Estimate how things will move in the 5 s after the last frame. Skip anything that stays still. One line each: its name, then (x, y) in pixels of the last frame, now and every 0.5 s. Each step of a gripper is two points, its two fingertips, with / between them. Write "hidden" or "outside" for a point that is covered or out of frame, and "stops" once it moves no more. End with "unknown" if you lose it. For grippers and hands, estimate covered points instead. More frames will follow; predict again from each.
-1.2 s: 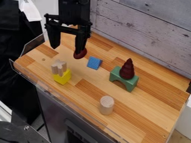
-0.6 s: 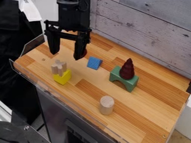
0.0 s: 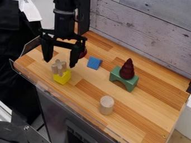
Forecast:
wooden cross-shaped block: (59, 68) (60, 67) (62, 63) (65, 58) (79, 56) (97, 68) (105, 84) (107, 92) (115, 94) (123, 96) (128, 100)
black robot gripper: (47, 62)/(72, 67) (49, 70)/(72, 75) (53, 67)/(72, 71) (57, 64)/(72, 67) (70, 61)/(86, 66) (88, 74)/(103, 80) (95, 89)/(109, 96) (97, 96)/(111, 104) (104, 97)/(119, 106) (112, 99)/(126, 108) (117, 102)/(132, 112)

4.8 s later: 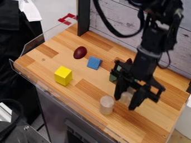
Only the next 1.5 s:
wooden cross-shaped block: (127, 97) (129, 104) (131, 110) (132, 114)
black robot gripper: (117, 100)/(131, 109) (118, 106)/(133, 116) (121, 111)/(134, 122) (121, 114)/(136, 127)

